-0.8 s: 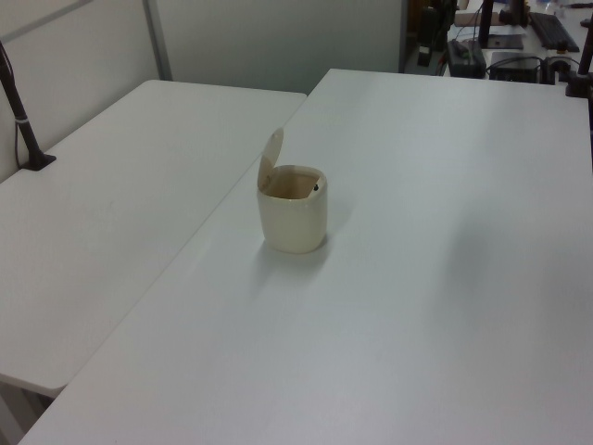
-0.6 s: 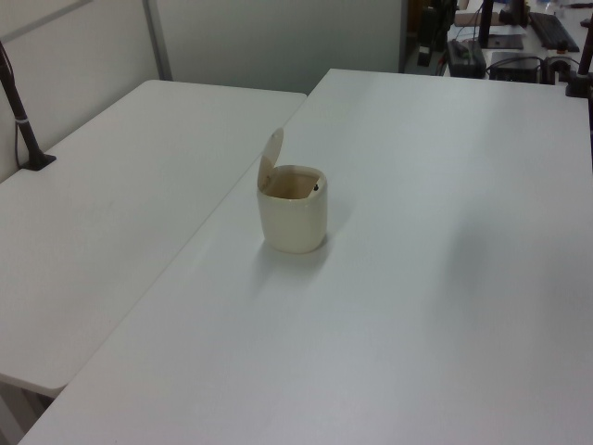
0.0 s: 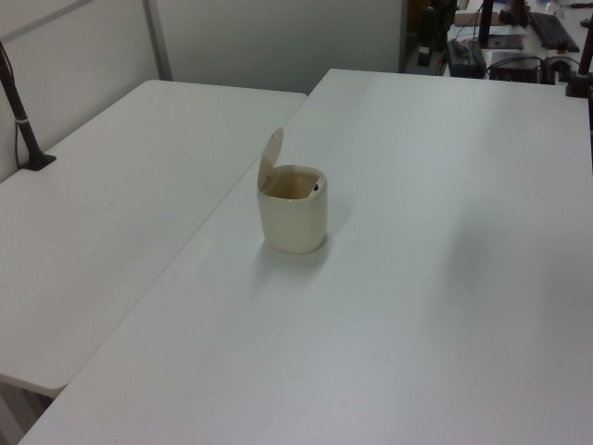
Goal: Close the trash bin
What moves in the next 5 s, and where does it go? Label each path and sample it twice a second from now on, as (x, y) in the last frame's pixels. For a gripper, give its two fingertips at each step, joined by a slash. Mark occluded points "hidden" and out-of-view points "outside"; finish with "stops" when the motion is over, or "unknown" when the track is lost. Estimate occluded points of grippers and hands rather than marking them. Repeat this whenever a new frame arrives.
gripper: (437, 52)/(424, 66) (435, 57)/(422, 71) (425, 67)/(412, 82) (369, 81)/(345, 86) (306, 88)/(304, 88) (280, 103)/(280, 103) (267, 113)/(267, 113) (262, 128)/(262, 128) (262, 133)/(261, 133) (266, 139)/(265, 138) (280, 145)/(279, 145)

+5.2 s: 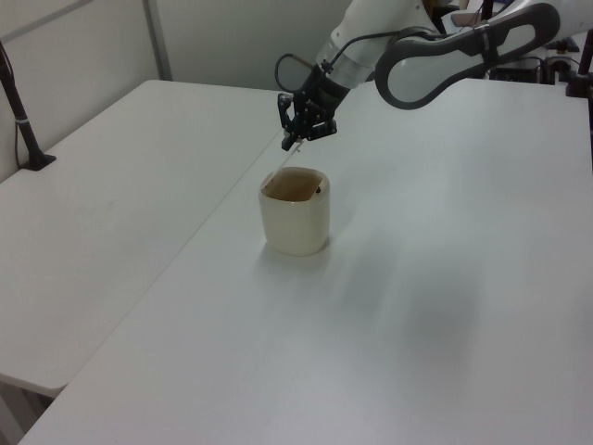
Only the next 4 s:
gripper: (284, 148)/(284, 147) (287, 146)/(287, 146) (297, 166)/(296, 166) (311, 184)/(311, 184) (313, 186)/(312, 186) (333, 157)/(332, 157) (417, 83)/(395, 86) (462, 40)/(433, 49) (456, 39)/(440, 52)

